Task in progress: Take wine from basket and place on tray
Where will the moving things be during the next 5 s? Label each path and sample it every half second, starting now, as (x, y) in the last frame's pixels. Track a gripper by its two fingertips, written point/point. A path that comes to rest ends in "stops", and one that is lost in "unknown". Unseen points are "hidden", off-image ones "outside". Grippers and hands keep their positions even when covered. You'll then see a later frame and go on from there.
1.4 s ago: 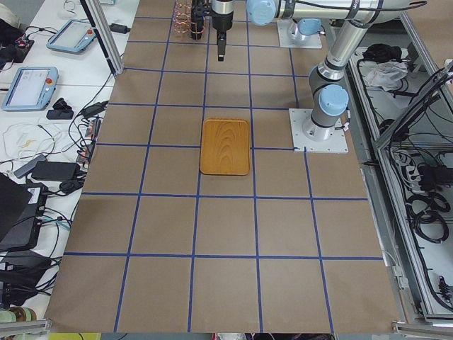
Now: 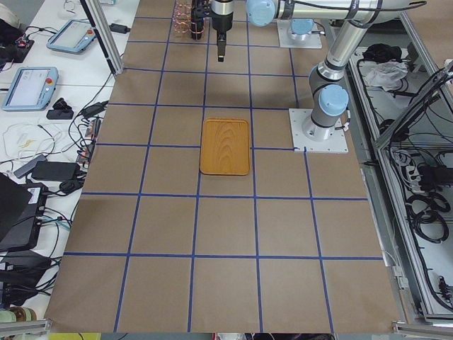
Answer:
dark wine bottle: hidden hidden hidden hidden hidden hidden hidden hidden (223, 50) (223, 56) (224, 68)
robot's right gripper: outside outside outside outside outside outside outside outside (229, 15)/(229, 11) (227, 42)/(228, 38) (228, 51)/(229, 47)

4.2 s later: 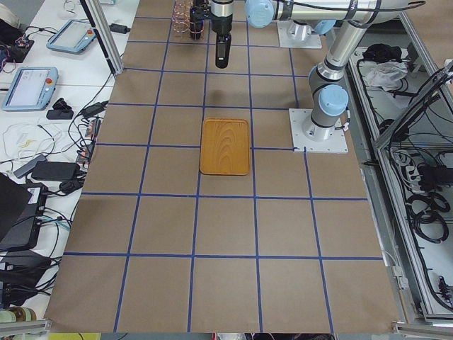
dark wine bottle: (223, 50) (224, 61) (225, 70) stops
robot's left gripper: (221, 64)/(221, 51) (221, 66)/(221, 53) (223, 67)/(222, 54) (223, 67)/(222, 54) (224, 66)/(223, 53) (226, 55)/(226, 41) (229, 42)/(230, 29) (228, 49)/(230, 36) (228, 54)/(230, 42) (227, 55)/(229, 46) (227, 55)/(228, 47)
robot's right gripper: (227, 28)/(228, 24) (227, 48)/(229, 44) (228, 52)/(230, 48) (228, 53)/(230, 48) (220, 37)/(224, 27) outside outside stops

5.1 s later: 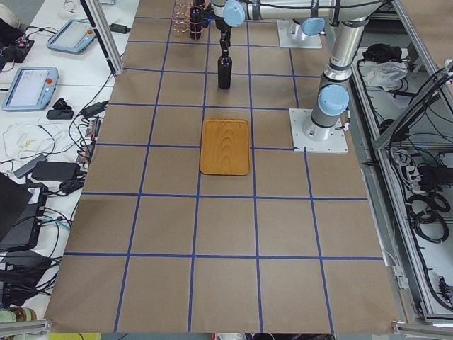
dark wine bottle: (224, 70) (224, 69) (221, 81) (218, 95) (215, 109) (221, 120) (222, 125) (223, 129) (225, 130) stops
robot's left gripper: (226, 55)/(228, 48) (226, 54)/(227, 49) (223, 52)/(224, 48) (216, 66)/(218, 61) (217, 93)/(219, 88) (222, 107)/(224, 101) (221, 112)/(223, 106) (222, 115)/(223, 110) (222, 116)/(224, 110) (220, 116)/(224, 102) (214, 100)/(217, 85)

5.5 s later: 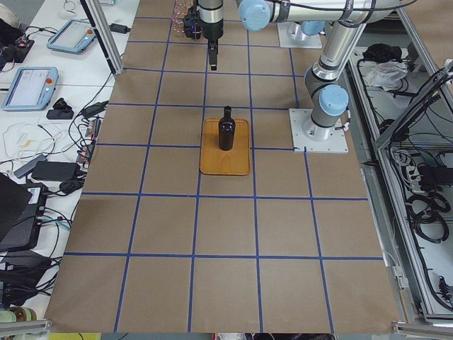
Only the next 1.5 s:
robot's left gripper: (214, 70)/(215, 55) (221, 49)/(221, 35) stops

